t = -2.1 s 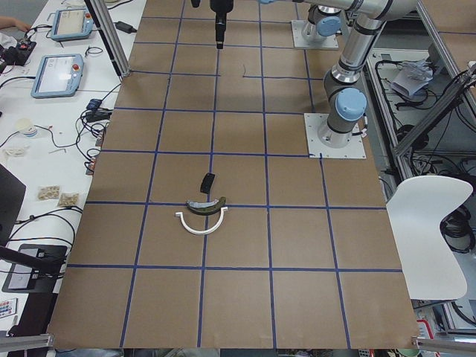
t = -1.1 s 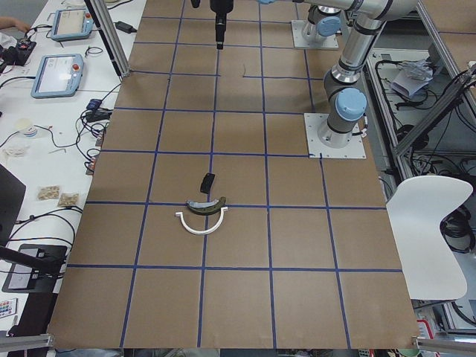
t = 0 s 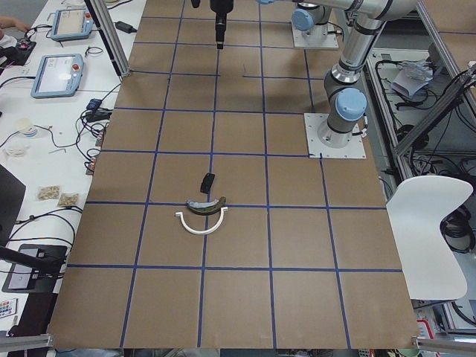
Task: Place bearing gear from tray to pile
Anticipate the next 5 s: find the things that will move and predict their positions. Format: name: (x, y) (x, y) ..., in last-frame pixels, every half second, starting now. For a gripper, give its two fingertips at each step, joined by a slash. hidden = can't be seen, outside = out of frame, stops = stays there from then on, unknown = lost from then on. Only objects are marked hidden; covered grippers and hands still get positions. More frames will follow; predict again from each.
robot's right gripper: outside outside outside outside outside outside outside outside (232, 26)/(232, 24) (231, 63)/(231, 62) (223, 56)/(222, 48)

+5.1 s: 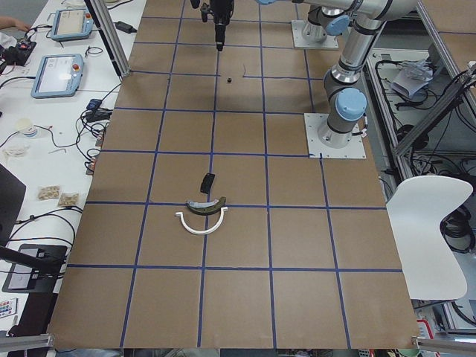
small black bearing gear: (229, 80) (229, 80) (229, 80) (229, 80) (229, 80) (229, 80) (228, 80) (226, 84) (225, 99) (227, 139) (229, 174)
robot's left gripper: (220, 50)/(221, 34) (222, 54)/(223, 39) (223, 66)/(223, 53) (224, 74)/(224, 62) (225, 77)/(225, 65) (228, 84)/(228, 72) (230, 85)/(230, 78) (229, 87)/(229, 83) (221, 95)/(222, 90) (220, 136)/(221, 131) (234, 174)/(236, 168)
robot's right gripper: (220, 50)/(220, 41) outside outside outside outside outside outside outside outside outside outside

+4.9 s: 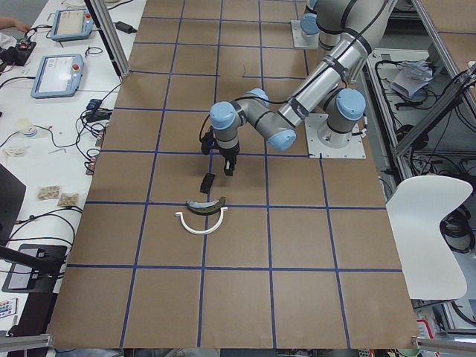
small black bearing gear: (229, 173) (229, 179) (228, 184) stops
small black bearing gear: hidden hidden (220, 66) (220, 70) (220, 74) (219, 75) (219, 75) (219, 75) (219, 76) (218, 80) (214, 99)
robot's left gripper: (233, 171)/(234, 165) (236, 183)/(237, 177) (228, 186)/(229, 180) (221, 184)/(225, 165) (210, 134)/(213, 117) (213, 85)/(214, 71) (218, 82)/(217, 69) (217, 81)/(217, 69) (219, 81)/(219, 76) (217, 78)/(217, 74) (207, 90)/(207, 85)
robot's right gripper: outside (225, 31)/(225, 28) (222, 69)/(222, 67) (213, 58)/(214, 50) (217, 3)/outside outside stops

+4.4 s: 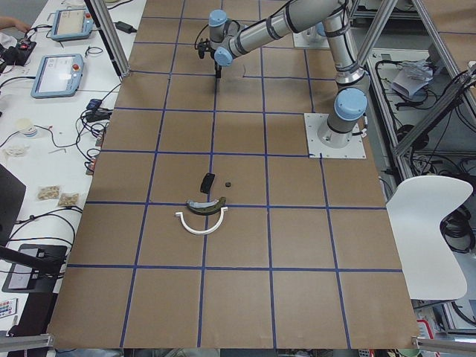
small black bearing gear: (219, 76) (215, 95) (211, 114) (214, 138) (223, 166) (226, 178) (225, 179) stops
robot's left gripper: (218, 79)/(218, 75) (208, 86)/(208, 81) (209, 108)/(209, 103) (221, 143)/(222, 137) (230, 171)/(231, 164) (228, 176)/(229, 170) (223, 181)/(224, 175) (222, 183)/(224, 171) (209, 143)/(211, 127) (209, 74)/(208, 59) (224, 48)/(225, 33)

